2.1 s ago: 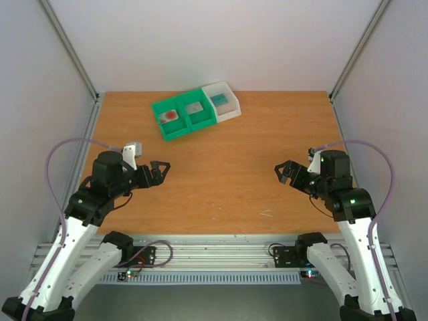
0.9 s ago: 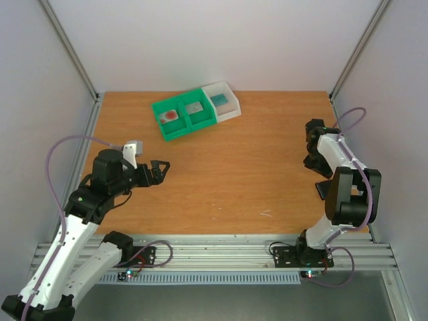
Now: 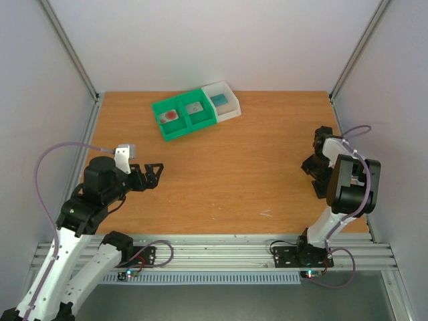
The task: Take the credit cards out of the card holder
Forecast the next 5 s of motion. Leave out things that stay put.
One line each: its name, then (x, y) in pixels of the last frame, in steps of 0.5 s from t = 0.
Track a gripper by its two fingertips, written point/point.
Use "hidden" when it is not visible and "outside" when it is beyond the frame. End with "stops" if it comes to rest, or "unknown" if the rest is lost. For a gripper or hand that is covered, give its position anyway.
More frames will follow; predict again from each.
black card holder: (327, 187) (313, 183) (310, 182) (285, 178) (255, 177) (234, 189) (233, 189) (230, 186) (224, 185) stops
robot's left gripper: (139, 166)/(162, 165) (138, 168)/(162, 167) (138, 168)/(162, 167) (137, 169)/(162, 167) (135, 171)/(160, 169) (145, 175)/(168, 172) (159, 181)/(177, 178) (163, 185)/(180, 181) stops
robot's right gripper: (308, 174)/(319, 183) (295, 167)/(308, 175) (303, 170)/(316, 180) (280, 168)/(295, 174) (239, 174)/(254, 173) (230, 181)/(244, 178) (237, 186)/(250, 188) (230, 184)/(243, 185) (225, 181)/(237, 181) stops

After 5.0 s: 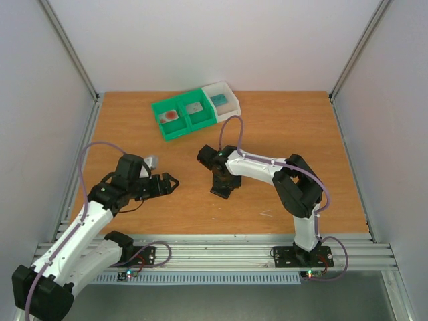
robot's right gripper: (226, 183)/(234, 183) (224, 183)/(234, 183) (221, 183)/(231, 182) (223, 182)/(230, 181) (227, 182)/(228, 181) (222, 182)/(222, 182) (228, 185)/(233, 183) stops

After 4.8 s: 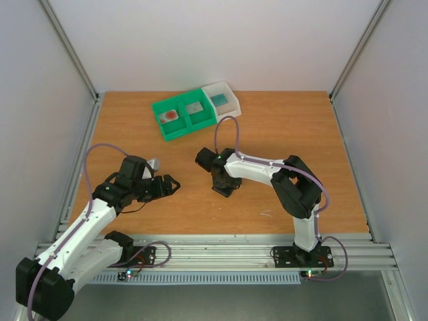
black card holder: (226, 183) (226, 183) (224, 185) (216, 189) (211, 193) (210, 192) (209, 192) (211, 191) (210, 189) (207, 192) (207, 193)
robot's left gripper: (164, 191)/(180, 185) (164, 190)/(180, 185) (164, 190)/(180, 185) (166, 191)/(181, 185) (174, 196)/(187, 190) (183, 196)/(194, 190) (191, 190)/(201, 185) (202, 192)/(205, 190) (203, 189)/(204, 188) (200, 192)/(201, 192) (200, 193)/(200, 193)
robot's right gripper: (227, 181)/(233, 180) (227, 182)/(233, 182) (228, 182)/(229, 182) (218, 186)/(218, 186) (215, 193)/(215, 193) (220, 191)/(224, 190) (223, 189)/(225, 189) (219, 185)/(221, 185) (224, 189)/(229, 189) (208, 191)/(219, 190) (208, 192)/(219, 191)

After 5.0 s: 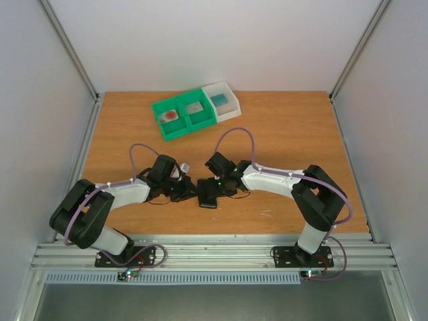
black card holder: (207, 193) (208, 193) (207, 193) (211, 196) (212, 195) (200, 197) (199, 197) (197, 200) (204, 199) (209, 200) (209, 200)
robot's left gripper: (200, 193)/(200, 193) (201, 192)/(201, 192) (200, 193)/(201, 192) (197, 195)/(202, 193) (187, 192)/(200, 187) (184, 193)/(198, 188) (183, 194)/(197, 190) (184, 196)/(196, 192) (184, 197)/(195, 193) (185, 198)/(194, 196) (189, 197)/(198, 194)
robot's right gripper: (208, 192)/(219, 191) (213, 191)/(219, 190) (222, 190)/(222, 190) (227, 189)/(227, 189) (216, 186)/(216, 186) (204, 184)/(204, 184) (205, 184)/(205, 184) (204, 182)/(204, 182) (232, 189)/(232, 189) (240, 198)/(244, 198) (219, 192)/(225, 193)

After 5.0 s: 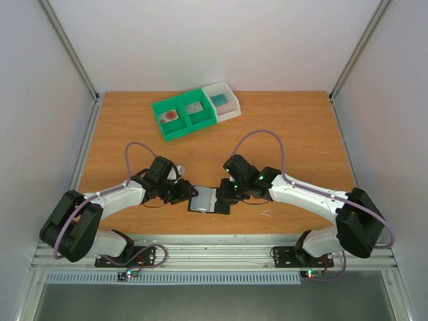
robot's left gripper: (189, 197)/(198, 194) (190, 198)/(201, 193) (191, 197)/(199, 194) (183, 197)/(191, 192) (179, 199)/(187, 193) (180, 200)/(187, 195) (180, 201)/(187, 196) (180, 202)/(187, 196) (181, 200)/(188, 193) (189, 195)/(196, 190) (192, 190)/(200, 184)
robot's right gripper: (219, 192)/(225, 193) (222, 200)/(226, 200) (223, 196)/(226, 196) (210, 193)/(218, 193) (203, 196)/(217, 194) (197, 197)/(215, 194) (196, 197)/(214, 194) (197, 196)/(211, 194) (202, 195)/(211, 194) stops

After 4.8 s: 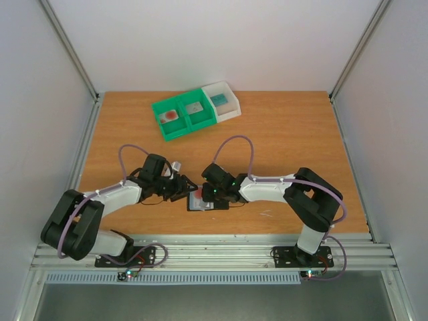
robot's left gripper: (190, 193)/(197, 188) (195, 187)/(203, 180) (200, 187)/(207, 180) (208, 187)/(214, 180) (209, 187)/(216, 180) (211, 189)/(219, 183) (212, 188)/(216, 184) (209, 187)/(212, 186) (193, 186)/(198, 184) (187, 192)/(194, 190) (188, 195)/(192, 193)
robot's right gripper: (202, 195)/(208, 195) (201, 195)/(206, 195) (197, 194)/(207, 195) (205, 194)/(218, 194) (211, 195)/(223, 194) (207, 194)/(216, 194) (207, 195)/(213, 194) (208, 198)/(210, 197) (213, 201)/(216, 200) (206, 195)/(210, 196) (202, 194)/(205, 195)

